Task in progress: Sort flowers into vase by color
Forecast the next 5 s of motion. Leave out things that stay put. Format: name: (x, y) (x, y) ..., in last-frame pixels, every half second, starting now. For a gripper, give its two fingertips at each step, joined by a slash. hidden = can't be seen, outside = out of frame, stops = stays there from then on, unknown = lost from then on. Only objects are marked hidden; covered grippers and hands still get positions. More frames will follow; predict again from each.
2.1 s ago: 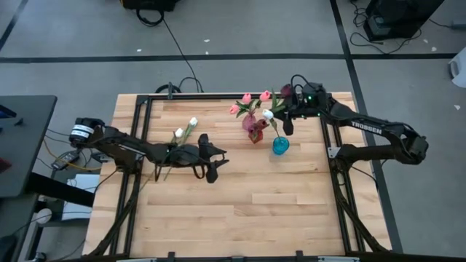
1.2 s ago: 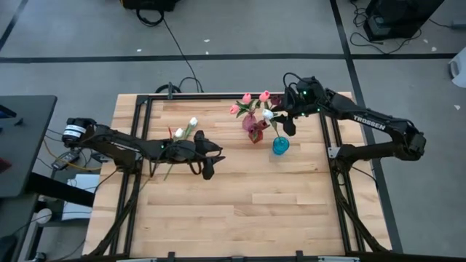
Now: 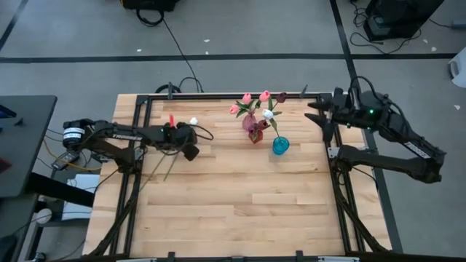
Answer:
white tulip: (183, 143) (183, 143) (183, 143) (186, 143) (186, 143) (196, 144) (228, 161) (249, 155) (268, 151) (275, 151) (283, 143)
robot's left gripper: (183, 137)/(189, 143) (182, 139)/(187, 143) (183, 141)/(186, 144) (189, 141)/(189, 141) (183, 140)/(187, 144) (189, 146)/(190, 146) (221, 167)/(221, 168) (249, 158)/(249, 159) (265, 157)/(265, 158) (270, 158)/(270, 160) (265, 157)/(264, 165)
robot's right gripper: (304, 114)/(306, 104) (300, 122)/(302, 112) (300, 124)/(301, 114) (300, 126)/(301, 116) (298, 127)/(299, 116) (295, 127)/(295, 117) (297, 140)/(295, 129) (283, 152)/(280, 142) (265, 165)/(264, 154) (261, 162)/(261, 155) (269, 155)/(269, 154)

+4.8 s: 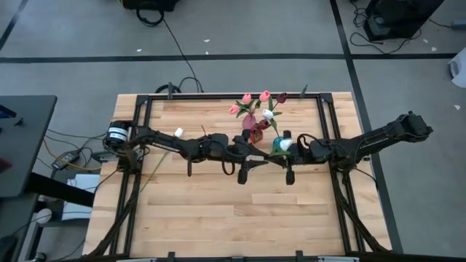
white tulip: (277, 151) (293, 129) (302, 120) (293, 126) (283, 126) stops
white tulip with pale stem: (165, 155) (165, 155) (165, 155) (165, 155) (165, 155) (165, 155) (169, 155) (190, 153) (211, 151) (237, 150) (262, 148)
robot's left gripper: (268, 157)/(268, 163) (261, 166)/(259, 175) (252, 175)/(250, 183) (233, 164)/(234, 171) (196, 152)/(200, 158) (166, 152)/(170, 157) (163, 153)/(166, 157) (165, 156)/(167, 158) (207, 156)/(207, 156) (235, 161)/(235, 162) (261, 164)/(261, 165)
robot's right gripper: (263, 158)/(263, 156) (285, 136)/(286, 136) (292, 126)/(292, 126) (287, 132)/(288, 131) (289, 136)/(291, 131) (298, 131)/(301, 125) (297, 131)/(300, 125) (297, 133)/(299, 126) (299, 145)/(300, 138) (285, 154)/(284, 146) (286, 142)/(287, 135)

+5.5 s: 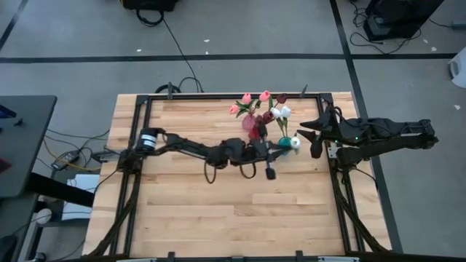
white tulip with pale stem: (288, 147) (291, 137) (292, 141) (296, 149) (295, 147) (294, 143) (292, 138) (294, 133) (296, 127) stops
dark red tulip: (266, 120) (263, 114) (261, 119) (260, 125) stops
dark red tulip: (258, 123) (250, 124) (249, 125) (250, 128) stops
robot's left gripper: (291, 147)/(291, 148) (293, 136)/(293, 136) (293, 138)/(293, 138) (292, 152)/(292, 152) (294, 143)/(294, 143) (290, 136)/(290, 136) (292, 136)/(292, 136) (291, 131)/(291, 131) (292, 137)/(297, 145) (293, 160)/(296, 172) (264, 174)/(263, 185)
robot's right gripper: (297, 131)/(300, 124) (299, 129)/(302, 123) (298, 127)/(301, 121) (300, 125)/(303, 118) (300, 127)/(302, 120) (300, 127)/(302, 120) (300, 127)/(302, 120) (299, 128)/(302, 121) (308, 128)/(309, 121) (319, 127)/(320, 120) (315, 130)/(316, 124)

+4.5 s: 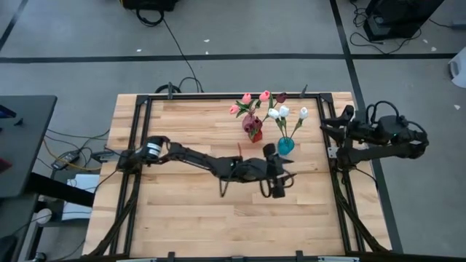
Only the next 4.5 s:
robot's left gripper: (293, 160)/(296, 172) (264, 174)/(263, 185) (218, 165)/(217, 176) (194, 161)/(192, 171) (179, 174)/(173, 184) (177, 181)/(170, 189) stops
robot's right gripper: (319, 127)/(320, 120) (315, 130)/(316, 124) (301, 140)/(301, 133) (294, 145)/(294, 139) stops

